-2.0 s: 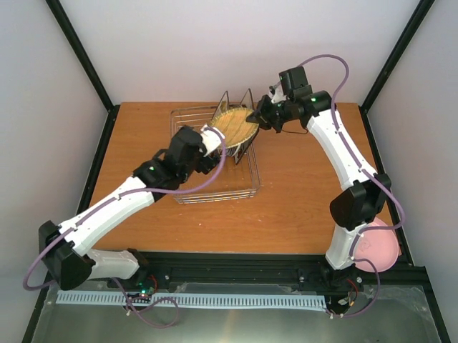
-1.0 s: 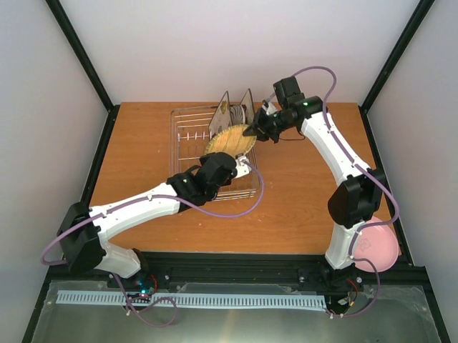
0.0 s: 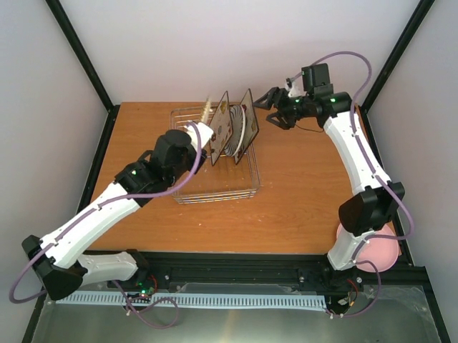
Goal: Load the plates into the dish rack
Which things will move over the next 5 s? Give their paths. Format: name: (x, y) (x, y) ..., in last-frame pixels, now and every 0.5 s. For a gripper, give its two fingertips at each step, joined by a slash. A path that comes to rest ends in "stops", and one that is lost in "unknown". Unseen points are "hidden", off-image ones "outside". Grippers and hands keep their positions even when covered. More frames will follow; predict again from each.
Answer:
yellow woven round plate: (203, 121) (201, 115) (201, 119) (202, 125) (201, 128) (200, 132) stops
robot's left gripper: (197, 139)/(198, 139) (194, 118)/(195, 118) (202, 126)/(203, 126) (201, 133)/(202, 133) (202, 139)/(203, 139) (191, 142)/(203, 142) (177, 118)/(201, 117) (214, 146)/(240, 153) (285, 189)/(305, 206) (310, 194)/(330, 209) (315, 206)/(335, 221)
robot's right gripper: (255, 104)/(267, 118) (276, 103)/(293, 121) (281, 108)/(298, 125) (284, 110)/(300, 128) (286, 110)/(302, 128) (288, 110)/(303, 128) (288, 112)/(304, 129) (307, 141)/(331, 155) (346, 132)/(371, 149) (355, 138)/(385, 139) (365, 133)/(399, 146)

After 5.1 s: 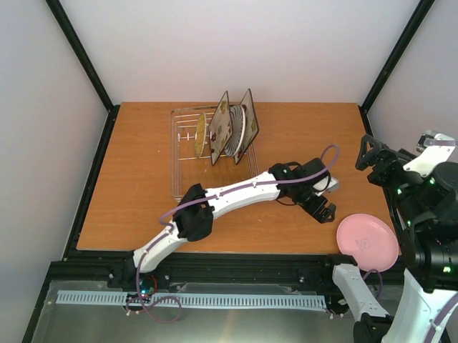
pink round plate: (368, 242) (368, 242) (368, 242) (367, 242) (366, 238) (357, 212) (334, 167) (321, 155) (317, 154) (312, 155) (303, 155)
robot's left gripper: (312, 205)/(332, 220) (226, 148)/(250, 149) (209, 150)/(231, 151) (197, 146)/(219, 146) (193, 147)/(216, 146) (197, 142)/(218, 143) (224, 133)/(243, 145) (284, 163)/(300, 190) (296, 157)/(312, 185) (301, 151)/(317, 178) (295, 148)/(298, 151)
robot's right gripper: (366, 135)/(400, 150) (340, 203)/(359, 215) (337, 211)/(348, 219) (339, 215)/(349, 223) (344, 220)/(345, 220) (344, 174)/(345, 174) (331, 143)/(331, 143) (332, 126)/(332, 127) (331, 125)/(331, 126) (326, 130)/(325, 130) (325, 127)/(323, 137)

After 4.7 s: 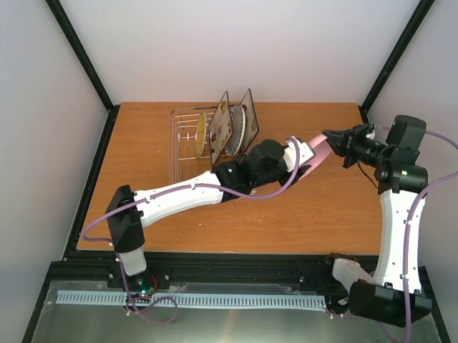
pink round plate: (309, 157) (300, 154) (202, 90) (203, 105) (215, 119) (216, 127) (212, 130) (208, 131) (212, 135) (217, 132) (224, 124)
robot's left gripper: (303, 155)/(311, 168) (283, 145)/(286, 148) (185, 91)/(189, 92) (202, 111)/(205, 112) (206, 125)/(206, 124) (213, 135)/(213, 134) (197, 131)/(197, 130) (197, 134)/(198, 132) (204, 141)/(204, 140) (200, 134)/(205, 130) (160, 110)/(188, 117)
robot's right gripper: (324, 132)/(324, 132) (328, 117)/(323, 141) (329, 109)/(324, 136) (281, 117)/(287, 128) (268, 128)/(277, 129) (242, 121)/(252, 124) (259, 120)/(269, 122) (246, 125)/(255, 127) (232, 129)/(242, 132) (236, 125)/(237, 125) (241, 112)/(243, 113)

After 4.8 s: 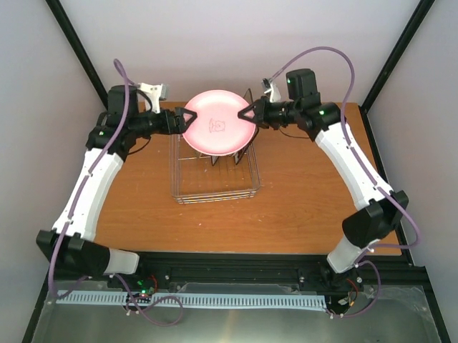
pink round plate: (219, 123) (232, 125) (242, 128) (243, 133) (242, 141) (217, 133) (181, 115) (182, 117) (181, 119) (177, 118) (181, 111)
robot's left gripper: (175, 115)/(196, 115) (162, 106)/(193, 123) (227, 141)/(242, 171) (235, 138)/(246, 167) (244, 157)/(245, 161) (232, 155)/(234, 159) (176, 113)/(180, 114) (191, 115)/(194, 115) (183, 117)/(186, 117) (180, 117)/(183, 117) (186, 107)/(189, 106)
robot's right gripper: (240, 115)/(241, 115) (251, 123)/(253, 124) (264, 123)/(266, 124) (264, 132)/(266, 133) (263, 140)/(266, 142) (279, 107)/(292, 124) (299, 103)/(310, 122) (299, 109)/(309, 128) stops

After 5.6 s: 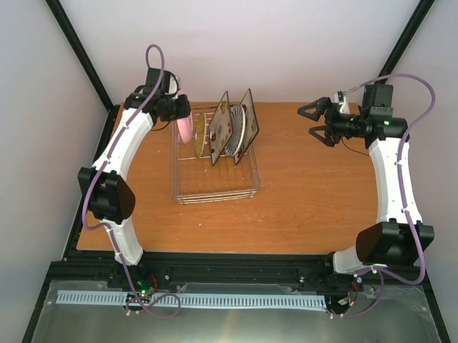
pink round plate: (183, 114) (180, 129) (181, 134) stops
robot's left gripper: (186, 110)/(189, 110) (182, 124)/(185, 123) (182, 129)/(185, 128) (180, 128)/(191, 127) (170, 104)/(194, 101) (109, 108)/(136, 99) (120, 153)/(144, 143) (112, 159)/(136, 149) (115, 159)/(139, 149) (125, 153)/(147, 147) (127, 159)/(151, 156)
robot's right gripper: (299, 111)/(310, 130) (299, 111)/(310, 131) (299, 112)/(310, 132) (299, 112)/(310, 132) (299, 112)/(310, 132) (306, 119)/(332, 130) (302, 133)/(327, 142) (301, 138)/(325, 147) (298, 143)/(321, 152) (297, 152)/(320, 161) (299, 152)/(323, 160)

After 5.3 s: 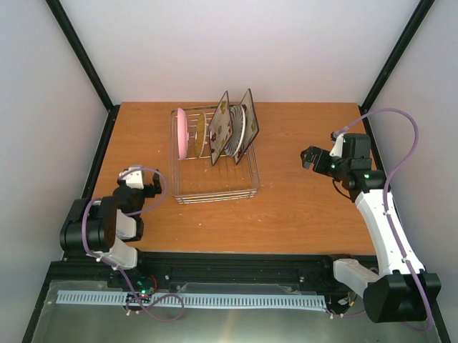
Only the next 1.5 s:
robot's left gripper: (133, 169)/(158, 170) (136, 155)/(161, 159) stops
robot's right gripper: (302, 154)/(327, 161) (313, 165)/(341, 167) (309, 166)/(334, 166) (308, 160)/(334, 160)

